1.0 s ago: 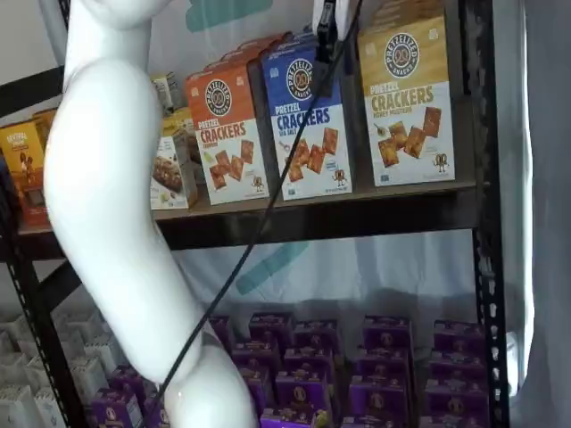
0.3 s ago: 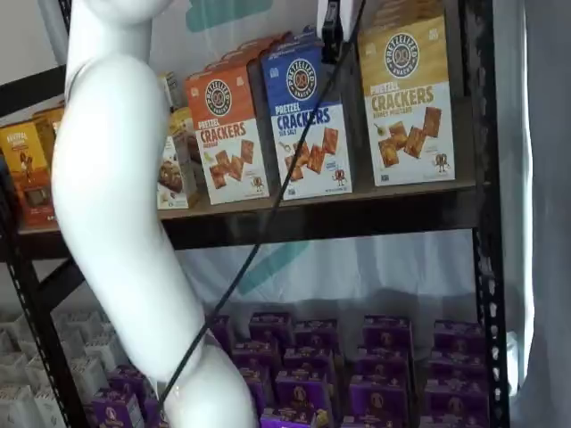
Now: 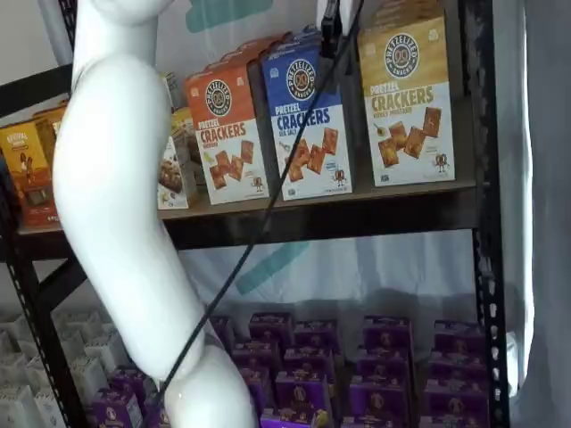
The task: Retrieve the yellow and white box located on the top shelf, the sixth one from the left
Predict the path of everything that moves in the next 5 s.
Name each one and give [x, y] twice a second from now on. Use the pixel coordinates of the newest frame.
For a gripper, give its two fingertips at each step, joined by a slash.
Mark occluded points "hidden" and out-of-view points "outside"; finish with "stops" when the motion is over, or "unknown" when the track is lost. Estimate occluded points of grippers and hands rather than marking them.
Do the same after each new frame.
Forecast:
gripper: [325, 88]/[336, 67] [324, 64]/[338, 32] [342, 46]/[355, 7] [360, 45]/[370, 7] [367, 46]/[375, 10] [372, 51]/[378, 18] [377, 54]/[382, 24] [381, 54]/[385, 27] [382, 59]/[385, 35] [381, 67]/[384, 44] [381, 66]/[384, 44]

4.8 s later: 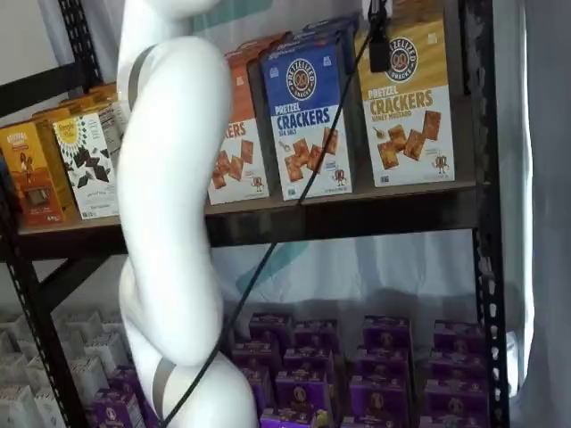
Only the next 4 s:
yellow and white pretzel cracker box: [406, 104] [406, 104] [406, 104] [406, 105] [403, 100] [399, 97] [385, 109] [364, 128] [343, 146]
gripper: [381, 67]/[384, 45] [382, 65]/[385, 43] [382, 64]/[385, 45] [381, 63]/[384, 45] [379, 58]/[381, 41] [374, 52]/[377, 33] [367, 58]/[371, 38] [347, 75]/[352, 55] [318, 98]/[326, 80]

